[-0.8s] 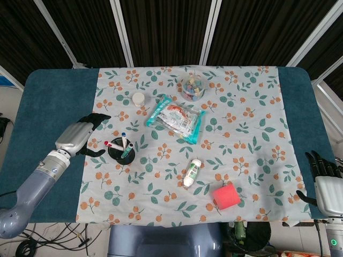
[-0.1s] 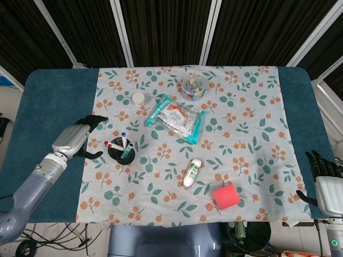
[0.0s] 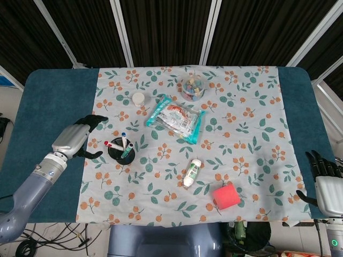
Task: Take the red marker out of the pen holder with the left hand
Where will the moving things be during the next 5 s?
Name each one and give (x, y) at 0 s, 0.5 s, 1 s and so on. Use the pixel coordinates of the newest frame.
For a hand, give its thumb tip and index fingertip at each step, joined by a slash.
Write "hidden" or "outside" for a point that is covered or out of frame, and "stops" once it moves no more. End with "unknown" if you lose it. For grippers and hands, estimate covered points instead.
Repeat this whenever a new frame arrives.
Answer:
red marker: (116, 147) (116, 147) (116, 147) (116, 147) (116, 147) (116, 147) (116, 146) (115, 143) (116, 140) (98, 132) (92, 131)
blue marker: (124, 143) (124, 143) (124, 143) (124, 143) (124, 143) (124, 143) (124, 143) (121, 137) (126, 138) (122, 137) (120, 137)
green marker: (127, 151) (127, 151) (127, 151) (127, 151) (127, 151) (127, 151) (127, 151) (127, 143) stops
left robot hand: (102, 153)/(108, 119) (98, 153)/(103, 124) (98, 153)/(102, 130) (106, 152)/(110, 137) (110, 150)/(112, 138) (111, 149)/(112, 140) (111, 148)/(111, 142) (110, 147)/(110, 142) (111, 146)/(111, 140) (95, 138)/(93, 134) (90, 137)/(87, 133)

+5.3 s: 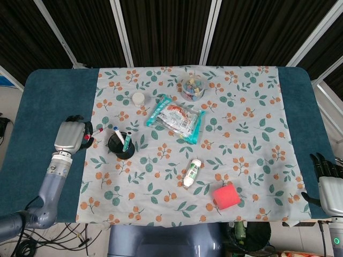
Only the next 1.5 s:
red marker: (94, 134) (100, 142) (98, 150) (98, 150)
left robot hand: (93, 139)/(90, 135) (96, 146)/(98, 132) (81, 162)/(86, 128) (58, 175)/(60, 139)

